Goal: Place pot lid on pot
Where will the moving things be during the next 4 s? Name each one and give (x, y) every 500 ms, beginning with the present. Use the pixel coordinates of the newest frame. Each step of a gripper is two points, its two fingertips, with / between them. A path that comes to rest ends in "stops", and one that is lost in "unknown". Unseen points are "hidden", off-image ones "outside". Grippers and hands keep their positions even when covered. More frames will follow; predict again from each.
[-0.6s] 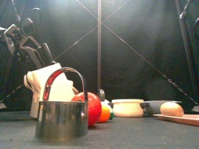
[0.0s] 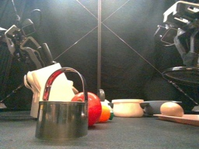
glass pot lid with dark rim: (190, 76) (170, 78) (150, 80) (133, 83) (123, 88) (122, 92) (124, 95) (125, 97) (126, 98)
right gripper: (188, 67)/(195, 67) (169, 72)/(174, 72) (149, 76)/(154, 77) (132, 81)/(135, 82) (122, 85)/(126, 85) (122, 89)/(126, 89) (124, 93)/(127, 93) (124, 95)/(128, 95) (125, 95)/(129, 96)

